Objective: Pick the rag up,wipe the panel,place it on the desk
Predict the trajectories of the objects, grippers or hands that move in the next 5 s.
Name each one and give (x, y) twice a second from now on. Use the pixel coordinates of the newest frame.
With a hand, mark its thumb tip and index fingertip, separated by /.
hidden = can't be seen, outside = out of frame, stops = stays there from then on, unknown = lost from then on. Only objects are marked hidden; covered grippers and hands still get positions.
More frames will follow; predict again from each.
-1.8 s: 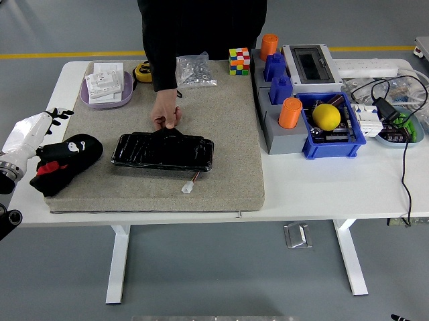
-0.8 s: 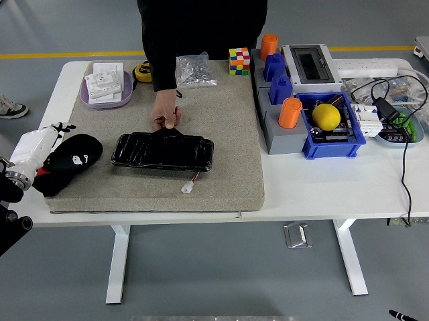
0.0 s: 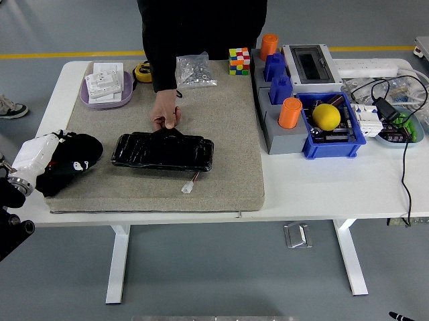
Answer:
black rag with red patch: (66, 164) (66, 164) (66, 162) (66, 162) (67, 162) (68, 160) (82, 149) (105, 144) (120, 146) (134, 149) (149, 153)
left robot hand: (95, 163)/(76, 134) (88, 169)/(71, 138) (84, 163)/(66, 136) (84, 160)/(66, 136) (86, 159)/(67, 135) (87, 156)/(68, 134) (102, 145)/(84, 123) (124, 142)/(107, 118) (139, 146)/(125, 120) (153, 150)/(141, 123) (168, 154)/(158, 126)

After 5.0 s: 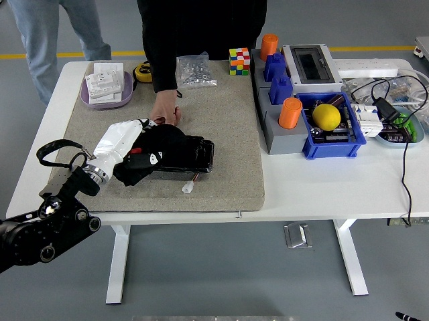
black rag with red patch: (149, 153) (171, 157) (182, 159) (186, 159) (180, 156) (171, 153) (155, 148) (139, 143) (124, 140) (114, 141) (123, 143)
left robot hand: (168, 154)/(158, 126) (189, 159)/(182, 131) (200, 162)/(194, 133) (205, 163)/(198, 134) (199, 159)/(192, 130) (189, 155)/(182, 127) (172, 149)/(163, 121) (156, 143)/(145, 115) (141, 139)/(128, 112) (132, 140)/(118, 113) (140, 143)/(128, 115)

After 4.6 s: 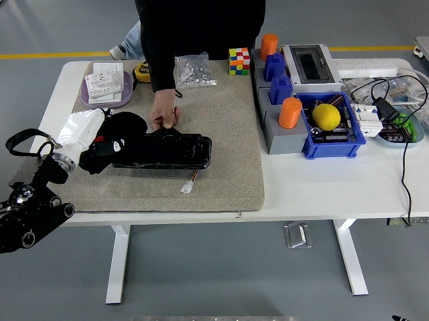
black rag with red patch: (113, 141) (126, 143) (141, 145) (162, 149) (174, 154) (188, 161) (186, 159) (177, 154) (160, 148) (143, 144) (125, 142)
left robot hand: (130, 140)/(116, 113) (143, 143)/(130, 115) (158, 146)/(147, 118) (178, 151)/(170, 123) (191, 157)/(185, 129) (206, 165)/(201, 136) (204, 163)/(199, 134) (194, 157)/(188, 129) (177, 150)/(169, 122) (160, 146)/(150, 117) (142, 142)/(130, 114)

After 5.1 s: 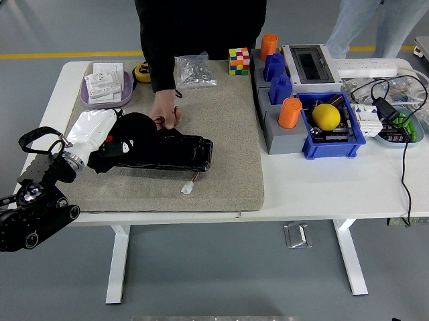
black rag with red patch: (122, 141) (115, 140) (136, 143) (156, 147) (174, 153) (190, 159) (189, 156) (171, 150) (153, 145) (132, 142) (117, 138)
left robot hand: (138, 142)/(126, 114) (131, 140)/(118, 113) (152, 144)/(142, 116) (173, 149)/(165, 121) (191, 156)/(186, 127) (207, 164)/(204, 134) (206, 161)/(204, 131) (188, 153)/(182, 124) (169, 148)/(163, 119) (148, 143)/(138, 115) (133, 139)/(123, 111)

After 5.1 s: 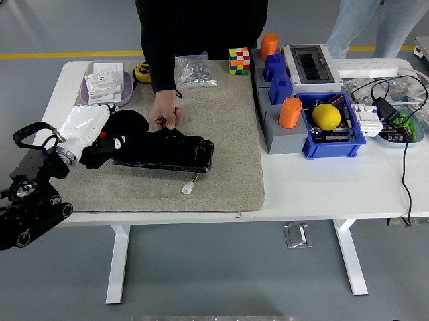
black rag with red patch: (114, 138) (118, 139) (138, 142) (160, 147) (180, 154) (189, 157) (177, 152) (158, 146) (138, 142) (120, 140) (101, 142)
left robot hand: (130, 138)/(120, 110) (134, 139)/(124, 112) (153, 142)/(144, 114) (175, 149)/(169, 120) (197, 157)/(192, 128) (206, 161)/(202, 132) (194, 155)/(189, 126) (174, 147)/(167, 119) (153, 143)/(144, 114) (136, 141)/(125, 113) (118, 141)/(104, 115)

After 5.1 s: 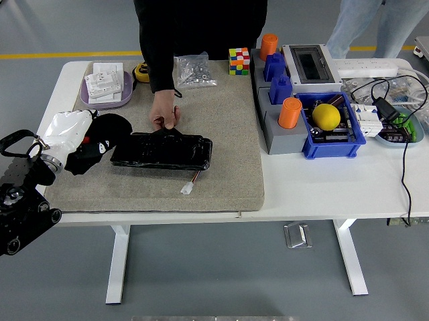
black rag with red patch: (97, 142) (78, 137) (73, 149) (75, 156) stops
left robot hand: (114, 141)/(100, 116) (95, 135)/(80, 110) (89, 146)/(72, 123) (92, 154)/(76, 130) (96, 153)/(79, 130) (103, 149)/(84, 126) (105, 126)/(82, 103) (97, 90)/(72, 67) (82, 61)/(59, 41) (69, 49)/(50, 30) (74, 47)/(58, 28)

